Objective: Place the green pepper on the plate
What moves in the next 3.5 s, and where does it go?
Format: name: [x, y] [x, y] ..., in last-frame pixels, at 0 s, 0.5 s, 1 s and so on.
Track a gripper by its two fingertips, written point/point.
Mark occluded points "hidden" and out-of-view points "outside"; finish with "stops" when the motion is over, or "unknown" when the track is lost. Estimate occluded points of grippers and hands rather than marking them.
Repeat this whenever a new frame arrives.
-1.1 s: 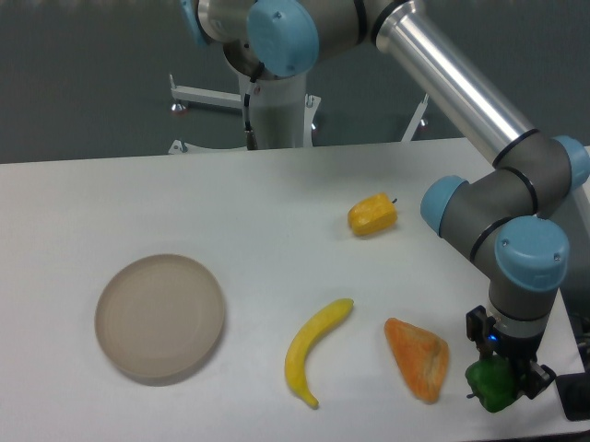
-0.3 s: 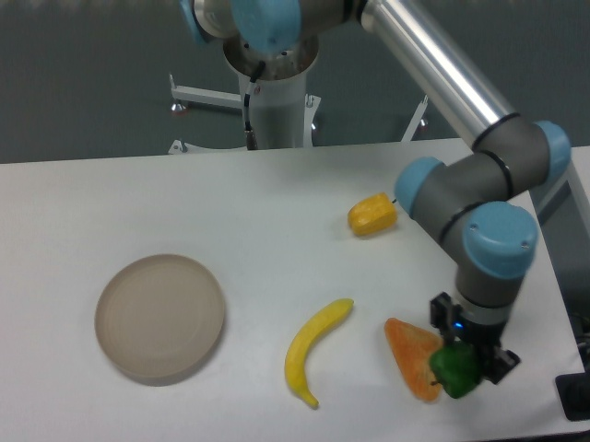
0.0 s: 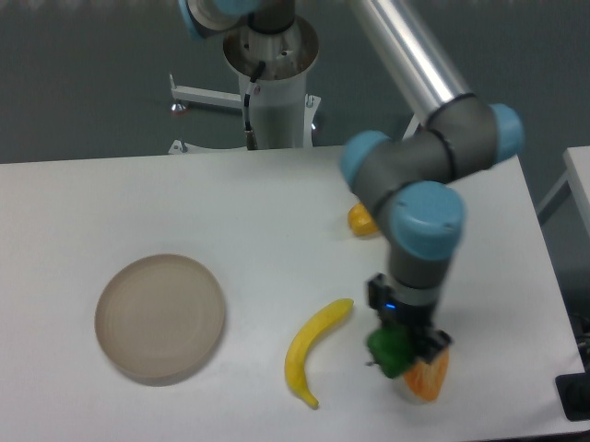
green bell pepper: [392, 350] [259, 313] [190, 302] [168, 309] [149, 315] [151, 321] stops
gripper: [408, 352]/[392, 335] [259, 305]/[244, 292] [179, 289]/[162, 279] [161, 303]/[145, 293] [164, 310]/[147, 299] [165, 317]/[149, 306] [176, 321]/[136, 295] [195, 307]/[155, 282]

